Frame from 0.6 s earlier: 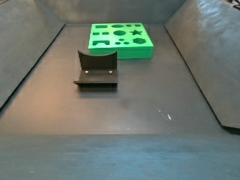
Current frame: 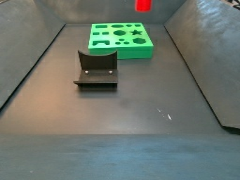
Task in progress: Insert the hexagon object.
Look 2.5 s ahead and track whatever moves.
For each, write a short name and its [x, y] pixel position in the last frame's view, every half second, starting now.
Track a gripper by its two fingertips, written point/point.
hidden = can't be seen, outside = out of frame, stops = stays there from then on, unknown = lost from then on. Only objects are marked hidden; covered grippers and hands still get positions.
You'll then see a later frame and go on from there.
red hexagonal peg: [144, 2] [143, 12] [141, 27] [141, 27] [143, 30] [147, 35]
green shape board: [120, 41] [120, 41] [120, 41] [120, 41] [122, 41] [125, 41]
robot gripper: outside [134, 12]/[150, 12] [133, 26]/[148, 26] [133, 26]/[148, 26] [136, 29]/[151, 30] [139, 35]/[154, 35]

